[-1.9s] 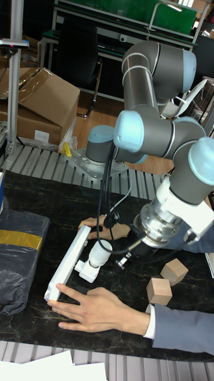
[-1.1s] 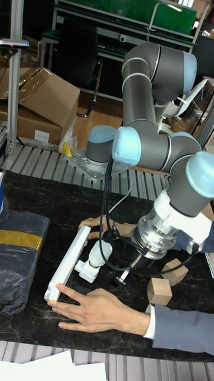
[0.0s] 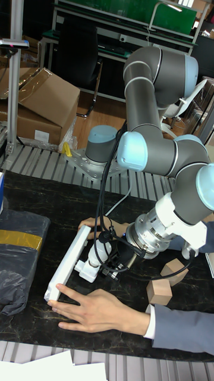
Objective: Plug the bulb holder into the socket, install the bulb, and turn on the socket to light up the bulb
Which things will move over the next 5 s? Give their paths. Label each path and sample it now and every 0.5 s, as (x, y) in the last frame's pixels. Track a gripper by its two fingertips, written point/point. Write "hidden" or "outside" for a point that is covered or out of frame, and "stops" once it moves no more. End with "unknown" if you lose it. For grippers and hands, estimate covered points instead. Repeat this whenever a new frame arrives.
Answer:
white light bulb: (100, 253) (97, 251) (95, 248) (93, 247) (94, 248) (96, 249) stops
black two-finger gripper: (99, 276)/(100, 273) (98, 274)/(99, 271) (97, 273)/(98, 269) (96, 271)/(97, 268) (97, 269)/(98, 266) (105, 265)/(106, 261) (110, 260)/(111, 254) (109, 255)/(111, 244) (108, 250)/(111, 234) (105, 248)/(110, 229) (100, 250)/(105, 232)

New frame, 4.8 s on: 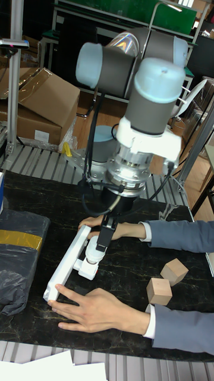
black two-finger gripper: (100, 250)/(105, 232) (100, 250)/(105, 232) (100, 250)/(104, 231) (99, 250)/(103, 232) (99, 250)/(103, 232) (99, 251)/(102, 234) (99, 252)/(102, 237) (99, 253)/(102, 239) (98, 255)/(101, 240) stops

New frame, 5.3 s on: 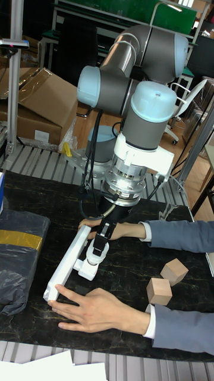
black two-finger gripper: (97, 255)/(102, 240) (94, 254)/(102, 241) (92, 253)/(103, 241) (90, 251)/(104, 241) (89, 251)/(105, 243) (90, 251)/(106, 244) (89, 253)/(106, 245) (89, 256)/(106, 245) (89, 258)/(106, 244) (93, 260)/(104, 243) (96, 261)/(101, 242)

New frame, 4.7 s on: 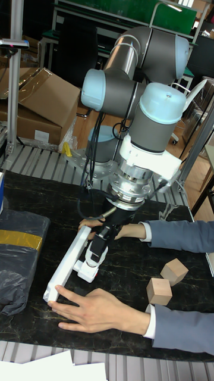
black two-finger gripper: (94, 261)/(103, 242) (97, 261)/(100, 242) (98, 261)/(98, 242) (99, 262)/(97, 243) (98, 261)/(97, 243) (96, 260)/(97, 243) (94, 259)/(98, 242) (91, 257)/(99, 243) (88, 255)/(100, 243) (86, 254)/(101, 243) (86, 252)/(102, 243)

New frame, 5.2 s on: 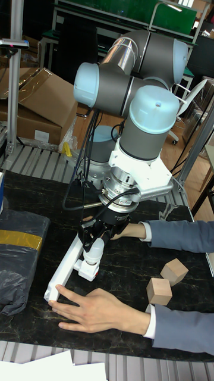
black two-finger gripper: (86, 251)/(103, 243) (86, 252)/(104, 245) (87, 253)/(105, 247) (87, 254)/(106, 247) (87, 254)/(106, 248) (90, 256)/(110, 248) (90, 256)/(110, 246) (93, 258)/(108, 243) (94, 259)/(106, 241) (95, 259)/(104, 240) (95, 259)/(102, 240)

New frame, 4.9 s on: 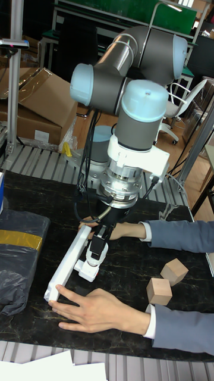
black two-finger gripper: (95, 259)/(102, 240) (94, 259)/(102, 242) (94, 260)/(101, 244) (92, 258)/(102, 244) (91, 258)/(104, 245) (90, 258)/(105, 245) (90, 257)/(106, 245) (89, 257)/(106, 246) (89, 257)/(107, 247) (91, 256)/(109, 246) (96, 255)/(114, 243)

